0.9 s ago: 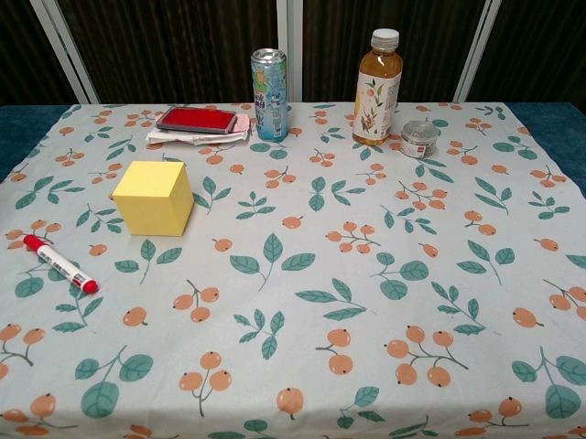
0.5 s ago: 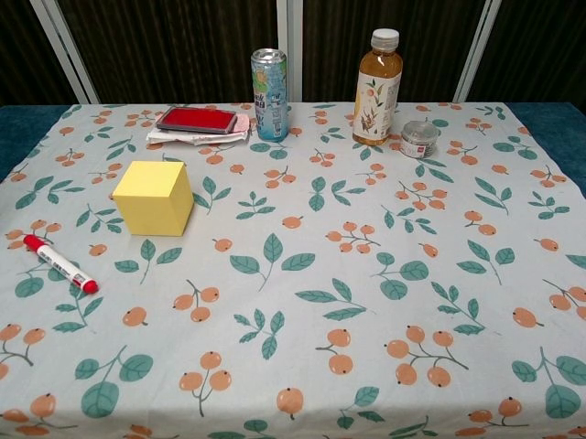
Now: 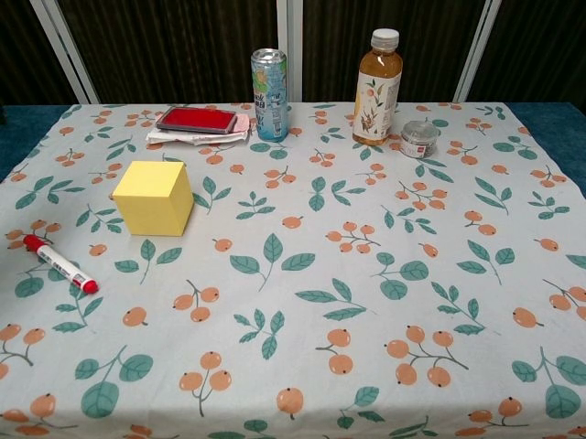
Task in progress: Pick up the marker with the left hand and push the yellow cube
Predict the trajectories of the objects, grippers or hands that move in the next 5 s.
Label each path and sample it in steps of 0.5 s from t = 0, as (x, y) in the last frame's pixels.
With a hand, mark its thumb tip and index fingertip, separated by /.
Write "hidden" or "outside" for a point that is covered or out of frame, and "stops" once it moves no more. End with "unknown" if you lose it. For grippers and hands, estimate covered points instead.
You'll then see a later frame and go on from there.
white marker with red cap: (60, 263) (60, 263) (60, 263) (60, 263) (60, 262) (53, 248) (40, 213) (76, 201) (115, 196) (159, 191) (173, 182)
yellow cube: (154, 198) (154, 198) (154, 198) (154, 198) (154, 198) (154, 198) (155, 198) (159, 198) (185, 198) (228, 194) (251, 191)
left robot hand: outside (34, 259)/(67, 224) (46, 270)/(75, 244) (48, 271)/(72, 249) (52, 268)/(67, 252) (49, 256)/(53, 241) (34, 221)/(35, 205) (69, 208)/(70, 194) (107, 203)/(110, 189) (151, 197)/(154, 183) (164, 189)/(167, 175)

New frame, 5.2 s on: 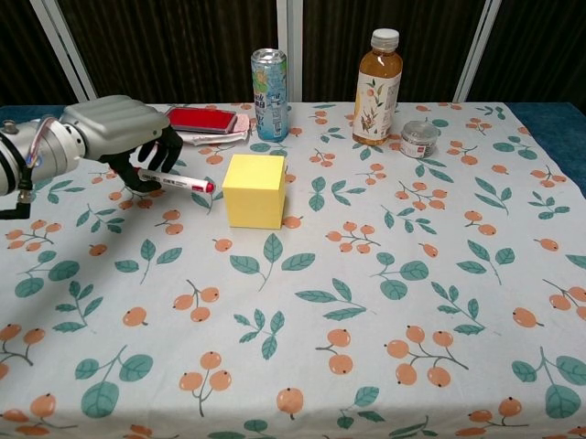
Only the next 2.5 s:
white marker with red cap: (169, 179) (195, 181) (248, 183) (299, 194) (276, 176) (179, 196)
yellow cube: (255, 190) (269, 190) (325, 197) (381, 207) (387, 212) (387, 212)
left robot hand: (160, 186)/(164, 172) (190, 188)/(195, 175) (243, 190)/(247, 177) (292, 200)/(298, 187) (270, 183)/(275, 169) (172, 190)/(186, 177)

